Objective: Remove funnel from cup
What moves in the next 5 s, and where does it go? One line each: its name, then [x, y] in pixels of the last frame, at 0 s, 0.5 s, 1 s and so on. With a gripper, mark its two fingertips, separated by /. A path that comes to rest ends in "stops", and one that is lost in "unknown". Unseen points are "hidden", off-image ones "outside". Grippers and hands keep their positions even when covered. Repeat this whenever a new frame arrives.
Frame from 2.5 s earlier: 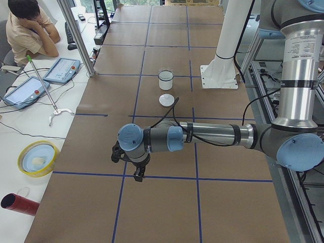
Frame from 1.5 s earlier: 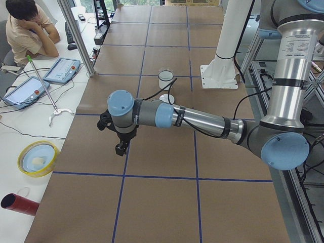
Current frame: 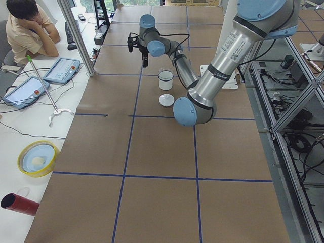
clear glass funnel: [166, 74] [166, 74] [166, 74] [166, 74] [166, 74] [166, 74] [166, 71] [160, 65] [149, 58] [136, 67] [123, 83]
robot's left gripper: [144, 68]/[143, 57] [157, 67]/[155, 59] [163, 72]/[161, 64] [164, 72]/[163, 66] [165, 71]/[164, 68] [165, 71]/[164, 68] [165, 68]/[165, 67] [164, 55]/[164, 55] [146, 50]/[145, 49] [125, 61]/[125, 61] [110, 80]/[110, 79]

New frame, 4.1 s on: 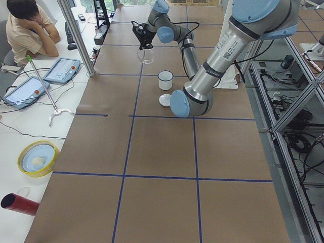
clear glass funnel: [145, 56] [132, 72] [119, 87] [113, 95] [114, 96] stops
robot's left gripper: [140, 51]/[139, 50] [119, 66]/[119, 66] [108, 84]/[108, 84] [108, 89]/[108, 89] [111, 91]/[111, 91] [115, 90]/[110, 83] [129, 85]/[124, 74] [139, 84]/[138, 73] [156, 94]/[156, 84] [168, 98]/[168, 89] [169, 100]/[169, 90]

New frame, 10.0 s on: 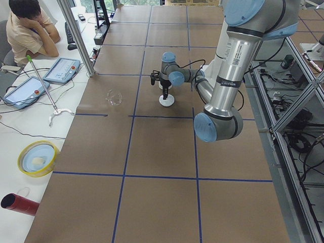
white round lid: [167, 100] [167, 100] [167, 100] [167, 95] [168, 90] [168, 84] [166, 78] [166, 73] stops
robot's left gripper: [165, 100]/[165, 94] [165, 100]/[165, 95] [165, 100]/[165, 95] [166, 99]/[166, 96] [167, 93]/[167, 89] [168, 78]/[168, 75] [165, 72]/[165, 69] [165, 72]/[164, 69] [164, 73]/[164, 71] [164, 74]/[164, 71] [165, 75]/[163, 68]

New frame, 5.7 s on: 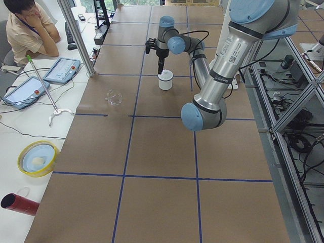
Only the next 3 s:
robot's left gripper: [160, 75]/[161, 65] [145, 98]/[148, 87] [138, 152]/[140, 136] [148, 175]/[150, 156] [143, 172]/[145, 154] stops

